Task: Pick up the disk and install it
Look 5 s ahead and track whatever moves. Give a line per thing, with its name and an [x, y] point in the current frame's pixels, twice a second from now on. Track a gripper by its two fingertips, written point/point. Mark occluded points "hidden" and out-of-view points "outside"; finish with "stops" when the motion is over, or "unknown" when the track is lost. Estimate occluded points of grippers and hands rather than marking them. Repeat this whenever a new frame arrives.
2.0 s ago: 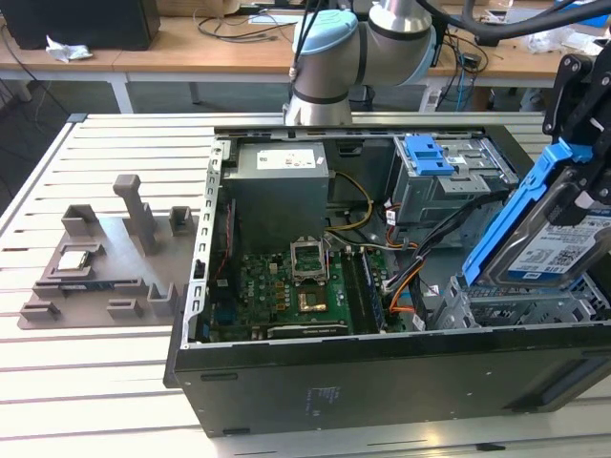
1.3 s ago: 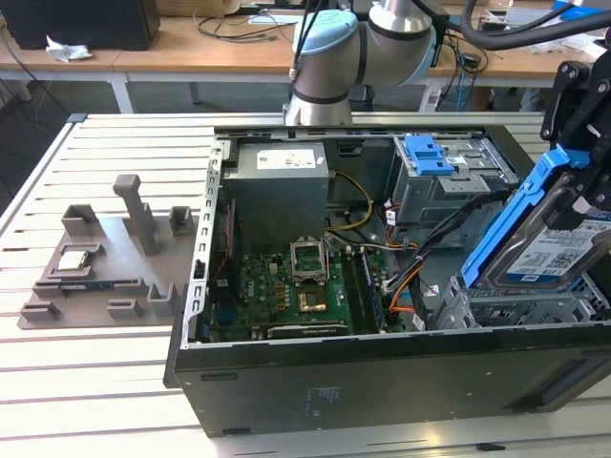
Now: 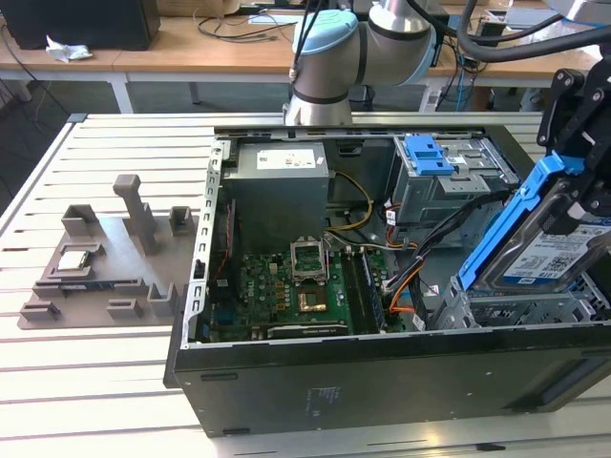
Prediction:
hard disk in blue caddy: [549, 229] [547, 230] [545, 232] [544, 237] [529, 258] [500, 297] [495, 305] stops
black robot gripper: [557, 230]/[551, 215] [554, 231]/[548, 216] [551, 234]/[546, 219] [549, 238]/[543, 222] [541, 251]/[533, 234] [542, 253]/[522, 223] [537, 247]/[524, 228] [533, 240]/[528, 234] [533, 240]/[528, 233] [534, 240]/[529, 233] [538, 238]/[533, 231]

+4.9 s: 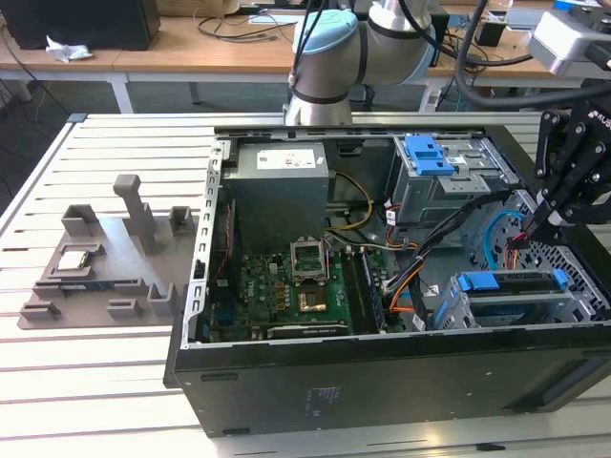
black robot gripper: [537, 238]/[533, 231] [540, 240]/[536, 234] [545, 242]/[540, 235] [548, 243]/[541, 234] [551, 246]/[539, 229] [554, 248]/[536, 225] [555, 250]/[534, 223] [555, 250]/[534, 225] [554, 250]/[533, 226] [549, 246]/[537, 231] [545, 242]/[540, 236]

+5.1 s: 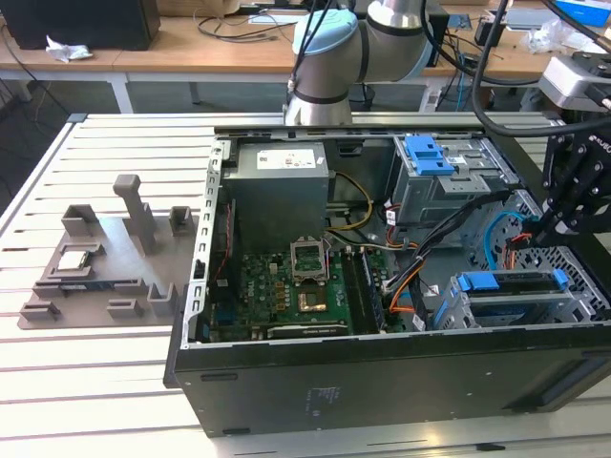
red and orange power cable: [520, 245] [521, 247] [522, 255] [522, 258] stops
black robot gripper: [545, 242]/[540, 236] [546, 247]/[541, 240] [544, 263]/[539, 257] [542, 271]/[537, 264] [540, 272]/[535, 265] stops

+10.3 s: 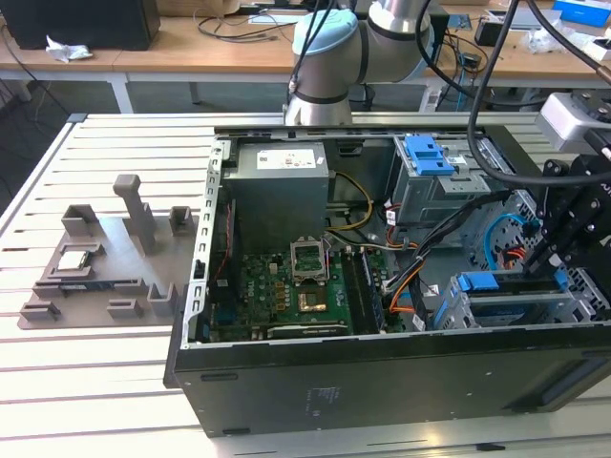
black robot gripper: [537, 276]/[532, 269] [536, 276]/[531, 270] [535, 277]/[531, 270] [535, 278]/[530, 271] [537, 276]/[531, 267] [540, 273]/[533, 261] [543, 271]/[535, 256] [558, 239]/[551, 229] [564, 231]/[556, 222] [564, 230]/[557, 220] [558, 234]/[546, 217]

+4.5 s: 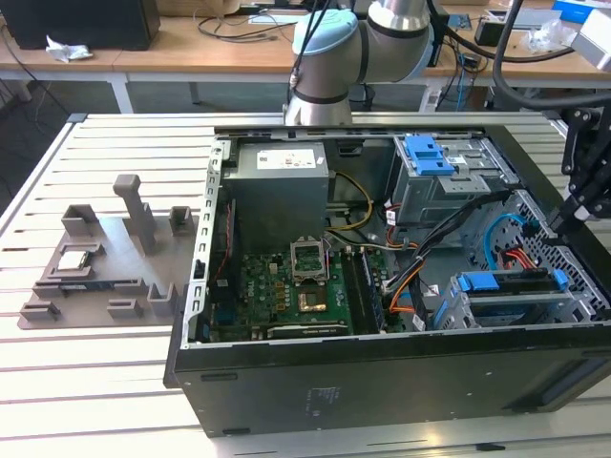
blue SATA cable: [502, 236] [502, 236] [502, 236] [502, 236] [503, 236] [504, 238] [503, 241] [502, 244] [501, 246] [499, 248] [498, 251]
black robot gripper: [564, 230]/[557, 220] [558, 234]/[546, 217] [552, 238]/[536, 213] [545, 243]/[528, 220] [539, 245]/[526, 228] [536, 241]/[530, 234] [535, 250]/[529, 242] [533, 257]/[528, 249] [531, 262]/[525, 255] [528, 267]/[523, 260] [525, 273]/[520, 265]

